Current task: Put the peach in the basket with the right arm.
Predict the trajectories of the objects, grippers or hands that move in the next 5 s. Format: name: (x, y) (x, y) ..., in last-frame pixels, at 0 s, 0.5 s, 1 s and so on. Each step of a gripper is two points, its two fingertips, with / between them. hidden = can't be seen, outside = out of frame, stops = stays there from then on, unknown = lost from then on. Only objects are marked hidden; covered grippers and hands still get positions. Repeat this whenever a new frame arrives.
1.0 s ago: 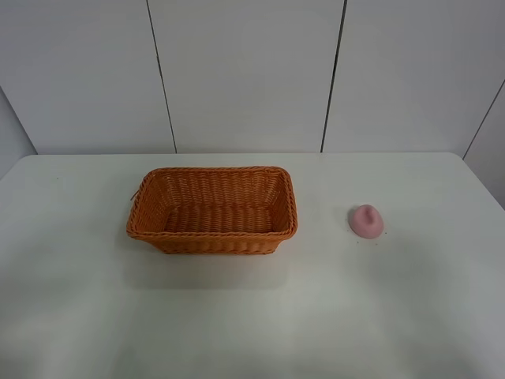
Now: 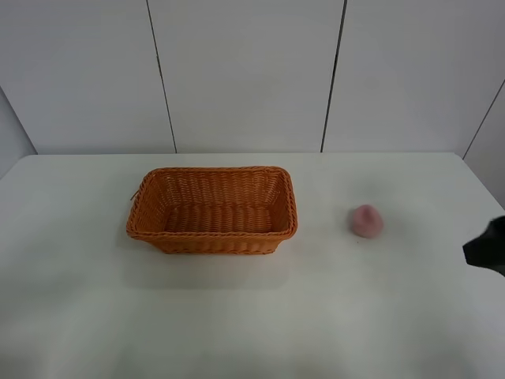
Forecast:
pink peach: (366, 221) (366, 221) (366, 221) (368, 221) (370, 220) (382, 165) (380, 149) (337, 150) (264, 164) (229, 186) (224, 202)
black robot gripper: outside (372, 193)/(423, 189) (356, 204)/(405, 200) (352, 215)/(385, 211) (361, 218)/(373, 214) (373, 166)/(382, 162) (370, 151)/(379, 148) (327, 152)/(336, 147) (255, 164)/(264, 159) (220, 188)/(229, 184) (210, 193)/(233, 182)

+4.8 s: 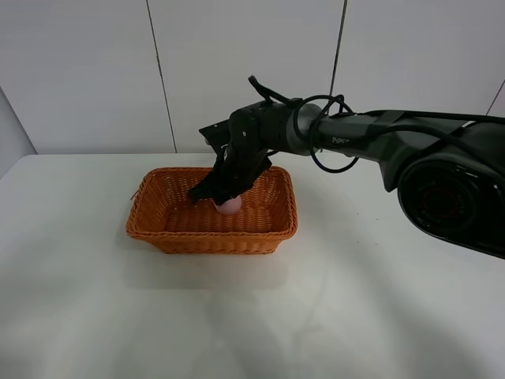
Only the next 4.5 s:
pink peach: (227, 198) (220, 207) stops
black robot gripper: (217, 205)/(226, 200) (203, 180)/(241, 163) (223, 156)/(269, 138) (310, 127)/(356, 119) (376, 122)/(425, 122) (383, 144)/(436, 143) outside outside outside outside

